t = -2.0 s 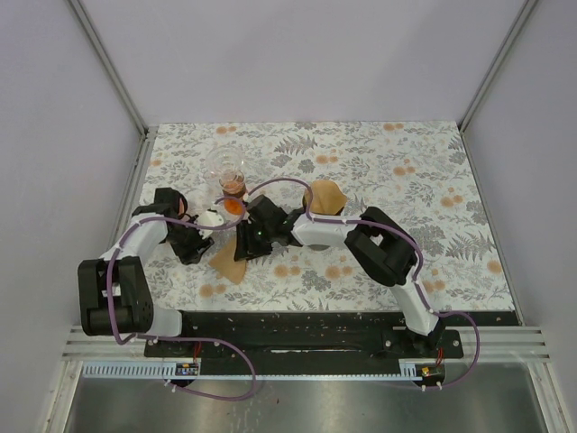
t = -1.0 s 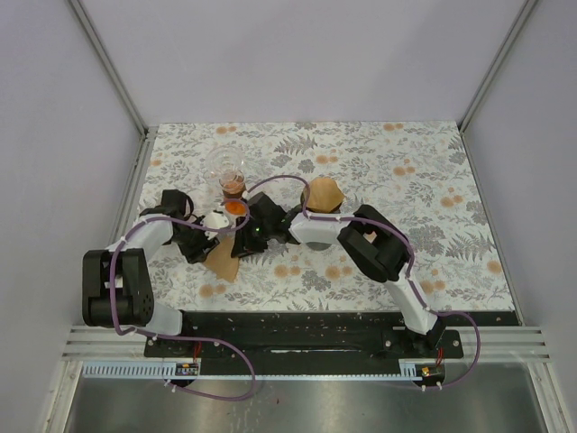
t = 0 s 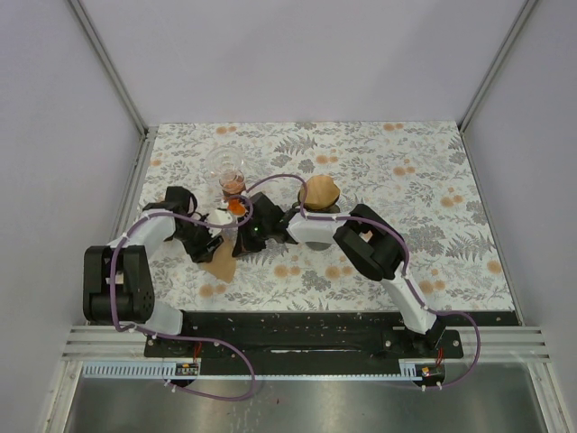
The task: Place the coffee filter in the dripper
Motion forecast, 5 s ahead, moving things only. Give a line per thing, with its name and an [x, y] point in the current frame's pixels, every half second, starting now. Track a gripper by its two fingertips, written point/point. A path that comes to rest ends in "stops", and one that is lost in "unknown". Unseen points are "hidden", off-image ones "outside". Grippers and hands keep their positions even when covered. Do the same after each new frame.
brown paper coffee filter: [220, 260] [227, 262] [241, 262] [260, 283] [261, 283] [261, 283] [259, 293] [258, 297] [258, 298] [257, 300] hidden
robot's left gripper: [206, 248]/[211, 260] [200, 219]/[210, 234] [199, 200]/[211, 216] [215, 194]/[227, 212] [206, 203]/[220, 218] stops
robot's right gripper: [235, 255]/[235, 255] [237, 255]/[237, 255] [244, 261]/[244, 261] [255, 249]/[255, 249] [245, 290]/[247, 259] [250, 290]/[255, 262] [254, 282]/[255, 277] [254, 287]/[257, 274] [252, 312]/[258, 281] [262, 316]/[269, 288] [262, 307]/[263, 306]

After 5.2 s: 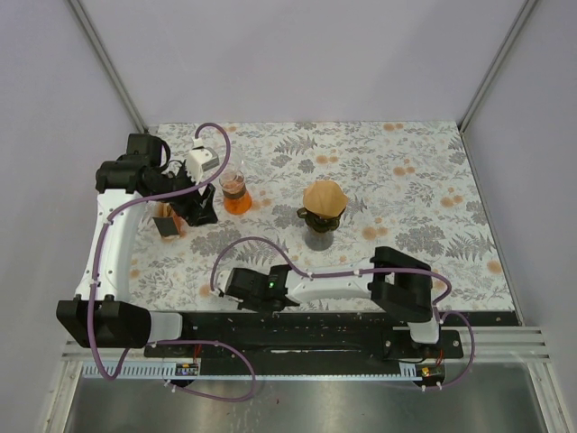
brown paper coffee filter: hidden hidden hidden [273, 247] [273, 247] [274, 246] [273, 244] [272, 238] [275, 210] [281, 175] [277, 173]
robot's left gripper: [205, 203]/[218, 219] [221, 177]/[230, 200] [247, 194]/[247, 217] [258, 217]/[257, 224] [258, 224]/[258, 224] [259, 228]/[259, 229] [261, 227]/[260, 233] [258, 220]/[258, 231] [252, 202]/[255, 219] [258, 164]/[269, 183] [268, 164]/[275, 172]
robot's right gripper: [266, 301]/[266, 301] [265, 243]/[265, 243] [280, 249]/[280, 249] [279, 254]/[279, 254] [279, 255]/[279, 255] [279, 255]/[279, 255] [276, 252]/[276, 252] [277, 251]/[277, 251] [285, 214]/[285, 214] [286, 172]/[286, 172] [283, 168]/[283, 168]

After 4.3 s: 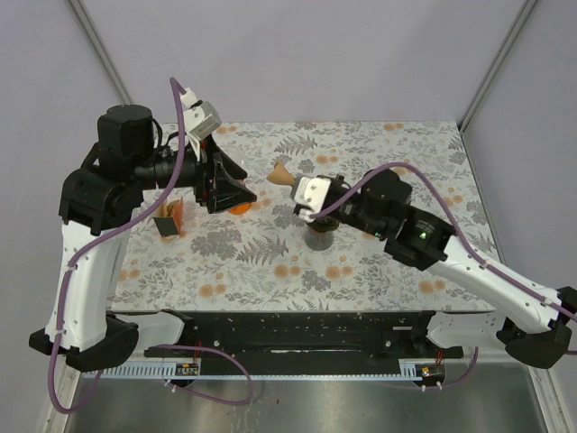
brown paper coffee filter: [282, 176] [278, 174] [275, 172] [271, 176] [268, 184] [265, 192] [266, 199] [267, 206] [268, 213] [270, 221] [270, 224]
robot's left gripper: [248, 174]/[258, 195] [263, 164]/[273, 176] [272, 166]/[274, 168] [273, 175]/[273, 175] [256, 185]/[256, 185] [248, 197]/[248, 197] [251, 199]/[251, 199] [252, 192]/[252, 204] [250, 186]/[251, 208] [268, 210]/[268, 225] [269, 213]/[270, 225]
robot's right gripper: [290, 180]/[290, 180] [287, 164]/[287, 164] [278, 174]/[278, 174] [275, 191]/[282, 168] [292, 187]/[310, 152] [282, 219]/[284, 186] [273, 211]/[271, 198] [277, 210]/[277, 210] [278, 230]/[278, 230] stops

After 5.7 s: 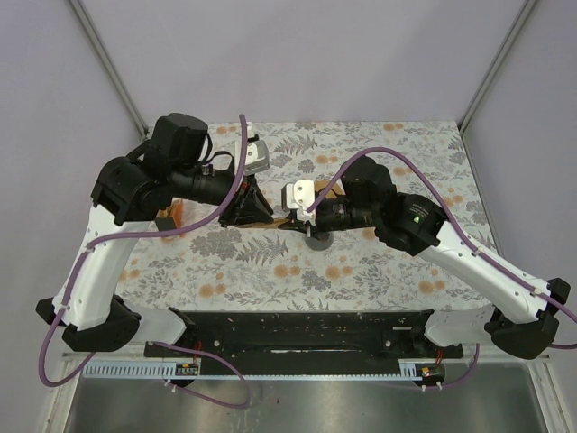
brown paper coffee filter: [267, 223] [269, 220] [267, 213] [262, 201] [258, 190] [258, 189] [258, 186] [255, 184] [250, 185] [241, 176] [227, 159]
robot's left gripper: [273, 213]/[274, 219] [269, 210]/[271, 220] [265, 211]/[265, 211] [257, 194]/[257, 194] [257, 193]/[257, 193] [251, 180]/[251, 180] [256, 181]/[256, 181] [253, 178]/[253, 178] [244, 169]/[244, 169] [229, 153]/[229, 153] [207, 137]/[207, 137]
robot's right gripper: [278, 225]/[278, 225] [279, 223]/[279, 223] [279, 222]/[279, 222] [277, 221]/[280, 188] [259, 222]/[258, 196] [259, 213]/[259, 212] [261, 215]/[260, 193] [254, 197]/[254, 193] [251, 206]/[251, 205] [251, 221]/[253, 196] [244, 152]/[265, 132]

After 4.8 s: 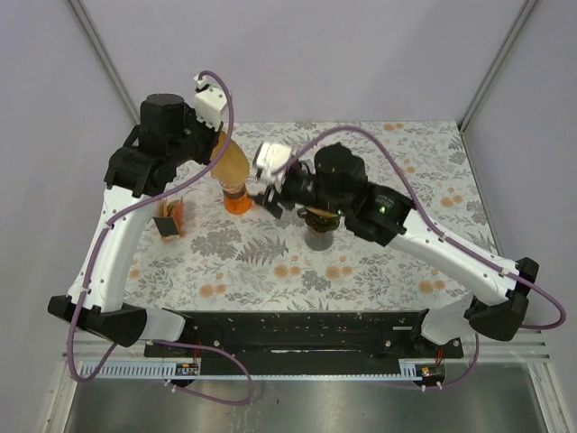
brown paper coffee filter: [229, 162] [224, 156] [221, 151] [219, 146] [223, 153] stops
robot's left gripper: [217, 141]/[217, 141] [203, 139]/[203, 139] [208, 141]/[208, 141] [207, 142]/[207, 142] [210, 147]/[210, 147] [214, 155]/[214, 155] [207, 154]/[219, 155] [201, 149]/[221, 151] [212, 142]/[212, 142] [227, 158]/[227, 158] [231, 169]/[231, 169]
robot's right gripper: [248, 195]/[259, 167] [228, 151]/[250, 135] [226, 144]/[229, 142] [228, 138]/[228, 138] [231, 146]/[231, 146] [229, 152]/[240, 142] [229, 157]/[243, 145] [228, 152]/[244, 138] [247, 140]/[268, 124] [286, 138]/[311, 123] [286, 143]/[311, 130]

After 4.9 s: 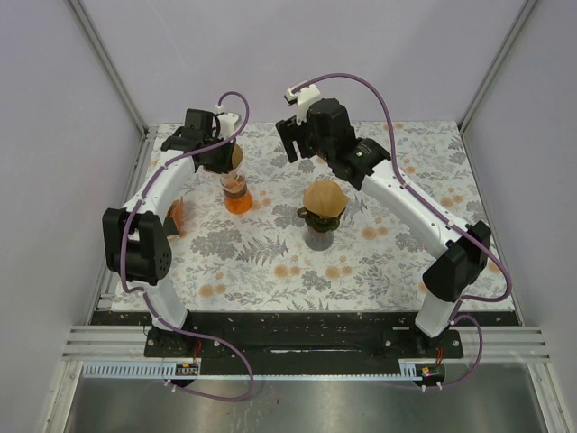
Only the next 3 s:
robot's left gripper: [231, 169]/[231, 169] [231, 169]/[231, 169] [230, 161]/[230, 161] [211, 143]/[237, 154] [150, 134]/[186, 135] [139, 188]/[171, 180] [158, 218]/[187, 210]
robot's right gripper: [286, 143]/[311, 130] [285, 145]/[310, 132] [285, 147]/[309, 133] [295, 144]/[323, 131] [387, 144]/[419, 148] [416, 197]/[445, 207] [411, 207]/[439, 215]

